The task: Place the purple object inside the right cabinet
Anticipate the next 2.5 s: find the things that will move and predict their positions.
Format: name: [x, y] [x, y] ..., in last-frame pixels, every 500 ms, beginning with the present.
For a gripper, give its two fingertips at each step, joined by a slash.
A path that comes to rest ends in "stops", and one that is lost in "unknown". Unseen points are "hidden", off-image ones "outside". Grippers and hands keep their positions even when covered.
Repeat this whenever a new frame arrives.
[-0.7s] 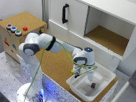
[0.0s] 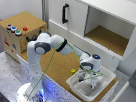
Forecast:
gripper: [94, 85]/[95, 79] [93, 86]/[94, 80] [94, 84]/[94, 81] [97, 76]/[97, 73] [100, 60]/[99, 58] [99, 45]/[97, 43]

